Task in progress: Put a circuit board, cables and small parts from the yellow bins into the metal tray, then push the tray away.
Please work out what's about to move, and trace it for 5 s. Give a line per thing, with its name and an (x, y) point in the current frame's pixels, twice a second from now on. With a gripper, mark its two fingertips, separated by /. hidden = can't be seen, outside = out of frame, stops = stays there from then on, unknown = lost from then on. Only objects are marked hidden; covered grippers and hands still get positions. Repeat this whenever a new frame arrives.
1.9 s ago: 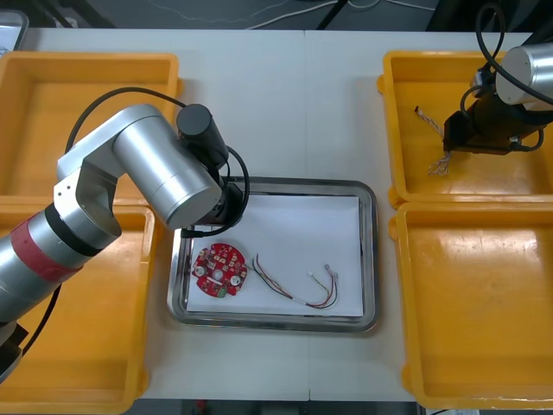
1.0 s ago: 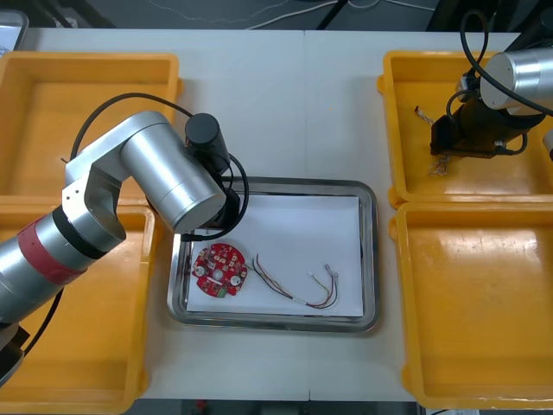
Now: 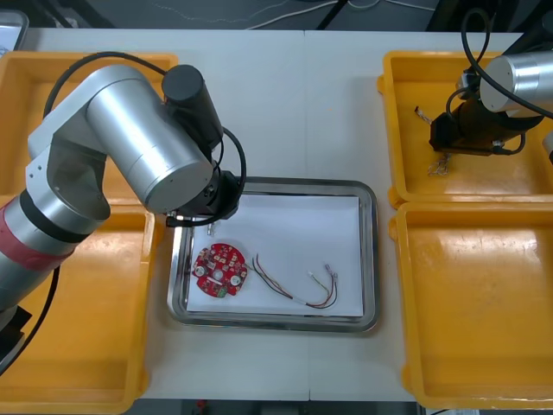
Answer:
twisted black-and-white cable: (439, 142) (441, 140) (448, 133) (453, 122) (448, 119) (420, 140) (387, 175) (354, 205) (322, 218) (314, 220) (313, 217)
robot's left gripper: (224, 209)/(196, 207) (189, 175)/(159, 177) (150, 146)/(118, 146) (114, 140)/(85, 140) (93, 138)/(68, 128) (89, 137)/(67, 126) (87, 140)/(66, 128) (91, 142)/(70, 131) (98, 141)/(79, 128) (104, 150)/(86, 136) (115, 155)/(97, 141)
robot's right gripper: (438, 148)/(452, 150) (445, 149)/(445, 149) (459, 135)/(460, 135) (472, 116)/(473, 116) (461, 120)/(461, 119) (433, 135)/(434, 134) (386, 172)/(386, 172) (361, 202)/(361, 201) (319, 211)/(319, 210) (315, 223)/(315, 217) (317, 236)/(318, 210)

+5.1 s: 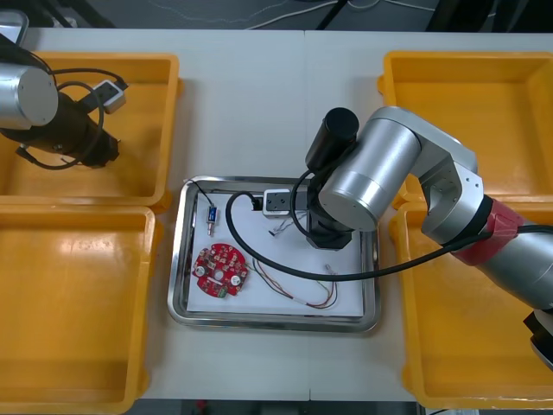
small blue solenoid with wire: (98, 153) (98, 153) (97, 153) (94, 154) (82, 158) (74, 151) (91, 149) (123, 160) (151, 172) (177, 185) (200, 196)
robot's left gripper: (115, 155)/(97, 141) (111, 158)/(93, 143) (105, 156)/(99, 151) (106, 156)/(100, 152) (88, 162)/(82, 157) (80, 159)/(74, 153) (101, 145)/(92, 142) (133, 159)/(124, 156) (160, 182)/(151, 180) (184, 191)/(175, 190) (208, 191)/(199, 190)
robot's right gripper: (316, 236)/(316, 210) (314, 238)/(316, 210) (339, 210)/(352, 186) (385, 178)/(410, 161) (438, 163)/(469, 158) (487, 170)/(520, 174) (516, 198)/(549, 205) (526, 218)/outside (527, 233)/outside stops

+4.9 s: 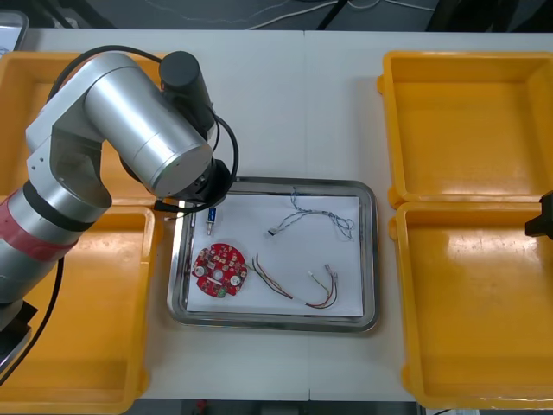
small blue solenoid with wire: (198, 195) (210, 200) (221, 206) (227, 210) (231, 214) stops
robot's left gripper: (203, 192)/(194, 191) (213, 191)/(205, 189) (218, 209)/(209, 208) (233, 219)/(225, 218) (237, 220)/(229, 219) (236, 220)/(228, 219) (235, 219)/(227, 218) (245, 221)/(218, 218) (234, 220)/(204, 215) (176, 201)/(144, 196) (118, 173)/(84, 171)
robot's right gripper: (527, 233)/outside (527, 233)/outside (527, 233)/outside (527, 233)/outside (527, 233)/outside (527, 233)/outside (527, 233)/outside (527, 233)/outside (526, 233)/outside (514, 231)/(548, 235) (470, 248)/(503, 245)

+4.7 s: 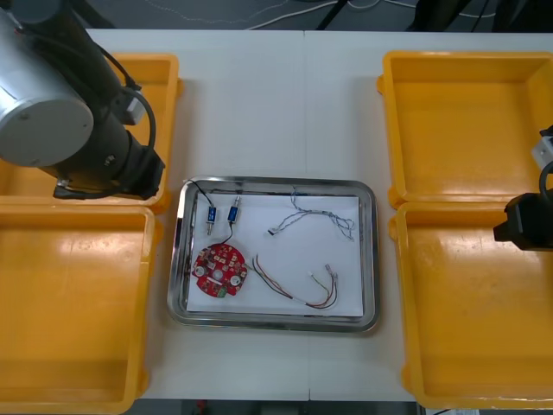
metal tray: (274, 253) (274, 253) (274, 253) (274, 253) (274, 253) (274, 253) (274, 253) (274, 253) (274, 253) (274, 250) (273, 242)
round red circuit board: (219, 270) (219, 270) (219, 270) (219, 270) (219, 270) (219, 270) (219, 270) (219, 270) (219, 270) (219, 266) (218, 258)
multicoloured wire harness: (296, 288) (296, 288) (296, 288) (296, 288) (296, 288) (296, 288) (296, 288) (296, 288) (296, 288) (295, 285) (294, 276)
robot's left gripper: (153, 191)/(121, 188) (96, 170)/(61, 169) (65, 184)/(30, 185) (43, 185)/(7, 186) (42, 190)/(7, 192) stops
robot's right gripper: (496, 237)/(530, 239) (450, 250)/(481, 245) (392, 260)/(413, 240) (344, 269)/(355, 241) (306, 289)/(312, 258) (290, 307)/(291, 276) (273, 320)/(275, 289) (274, 332)/(276, 301) (276, 343)/(279, 312) (274, 348)/(276, 317) (275, 336)/(275, 325)

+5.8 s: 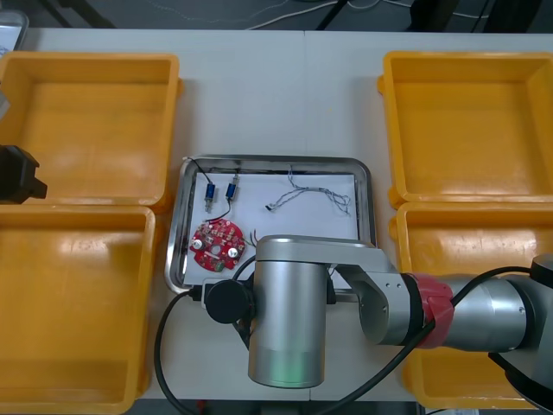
metal tray: (272, 229) (275, 202) (277, 176) (280, 150) (281, 132) (280, 112) (280, 94) (281, 84) stops
round red circuit board: (217, 245) (221, 218) (225, 192) (230, 165) (231, 149) (232, 129) (233, 112) (234, 100) stops
multicoloured wire harness: (293, 263) (295, 236) (297, 209) (300, 182) (300, 162) (300, 141) (299, 123) (299, 113) stops
twisted black-and-white cable: (309, 193) (311, 170) (314, 147) (316, 125) (314, 105) (313, 86) (311, 70) (311, 61) stops
small blue solenoid with wire: (208, 189) (213, 165) (217, 141) (222, 118) (222, 103) (223, 84) (222, 69) (223, 59) stops
small blue solenoid with wire: (230, 193) (234, 169) (238, 145) (242, 122) (241, 105) (241, 87) (240, 71) (242, 61) (243, 59) hidden hidden
robot's right gripper: (273, 300)/(273, 291) (275, 268)/(275, 260) (277, 242)/(277, 235) (281, 213)/(281, 206) (284, 191)/(285, 185) (284, 170)/(284, 163) (283, 149)/(283, 143) (283, 137)/(283, 131) (280, 152)/(282, 127) (289, 160)/(289, 134) (304, 163)/(307, 135)

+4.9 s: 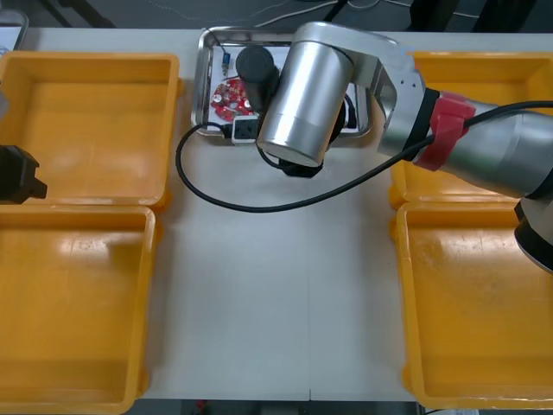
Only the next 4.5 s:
robot's right gripper: (298, 163)/(300, 135) (334, 141)/(350, 115) (391, 148)/(418, 131) (455, 173)/(489, 168) (512, 214)/(547, 216) (518, 226)/(551, 231) stops

